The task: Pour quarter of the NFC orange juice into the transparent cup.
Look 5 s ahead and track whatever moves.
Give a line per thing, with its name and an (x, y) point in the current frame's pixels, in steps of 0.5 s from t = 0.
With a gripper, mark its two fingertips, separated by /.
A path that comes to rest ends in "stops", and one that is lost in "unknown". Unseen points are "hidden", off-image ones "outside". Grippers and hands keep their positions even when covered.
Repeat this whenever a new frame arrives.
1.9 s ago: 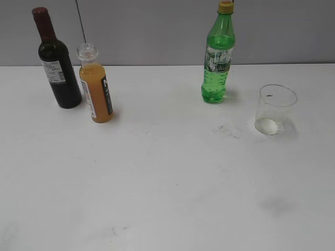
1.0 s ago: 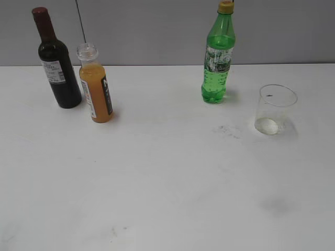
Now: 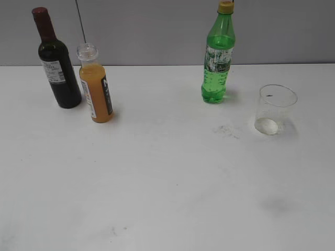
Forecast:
robot's right gripper: outside outside outside outside outside (328, 89)/outside (308, 97)/outside (292, 108)/(324, 101) (286, 140)/(319, 136) (278, 124)/(310, 120) (266, 127)/(294, 123)

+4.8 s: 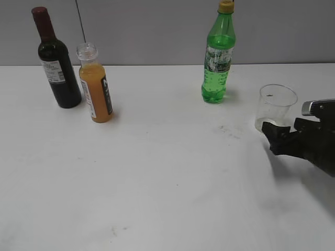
transparent cup: (275, 109) (275, 109) (275, 109) (276, 109) (274, 108) (268, 106) (246, 106) (210, 111) (149, 124) (146, 135) (145, 138)
robot's right gripper: (267, 126)/(296, 121) (264, 117)/(291, 113) (258, 116)/(284, 113) (254, 117)/(278, 114) (252, 118)/(273, 114) (252, 118)/(272, 113) (227, 121)/(243, 109) (186, 129)/(191, 108) (138, 146)/(144, 124) (134, 154)/(139, 135) (137, 163)/(143, 139)

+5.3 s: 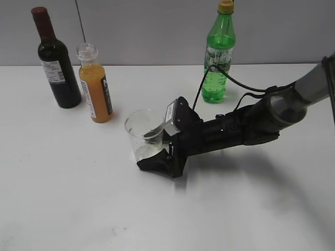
robot's right gripper: (141, 164)/(146, 141) (167, 161)/(169, 140) (188, 125)/(194, 106) (233, 60)/(249, 40) (326, 47)/outside (333, 19)/outside outside outside outside outside outside

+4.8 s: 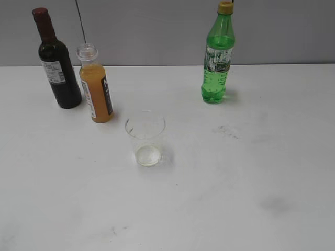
robot's left gripper: outside outside outside outside outside outside outside outside/(25, 64) (55, 96)/(82, 103) (70, 117)/(96, 128) (83, 103)/(107, 113)

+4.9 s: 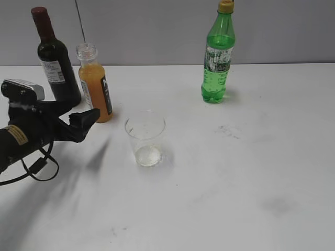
NFC orange juice bottle: (95, 85) (95, 85) (95, 85) (94, 84) (92, 95) (90, 106) (87, 113) (87, 113) (89, 110) (91, 108) (94, 107)
robot's left gripper: (79, 105)/(104, 116) (91, 95)/(115, 104) (101, 89)/(124, 98) (109, 93)/(123, 99) (100, 101)/(115, 106) (87, 107)/(104, 120) (86, 112)/(100, 131) (85, 109)/(97, 129) (85, 107)/(94, 129) (87, 105)/(94, 127) (92, 99)/(96, 121)

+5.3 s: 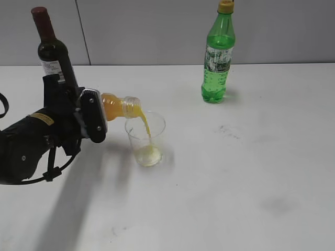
NFC orange juice bottle: (95, 106) (94, 103) (94, 102) (93, 99) (92, 91) (79, 61) (94, 73) (103, 80) stops
robot's left gripper: (91, 96)/(95, 118) (90, 91)/(94, 113) (90, 90)/(93, 112) (90, 88)/(93, 110) (92, 88)/(107, 107) (89, 71)/(110, 79) (109, 83)/(127, 87) (110, 86)/(133, 92) (99, 95)/(123, 103) (53, 101)/(81, 108) outside/(10, 58)

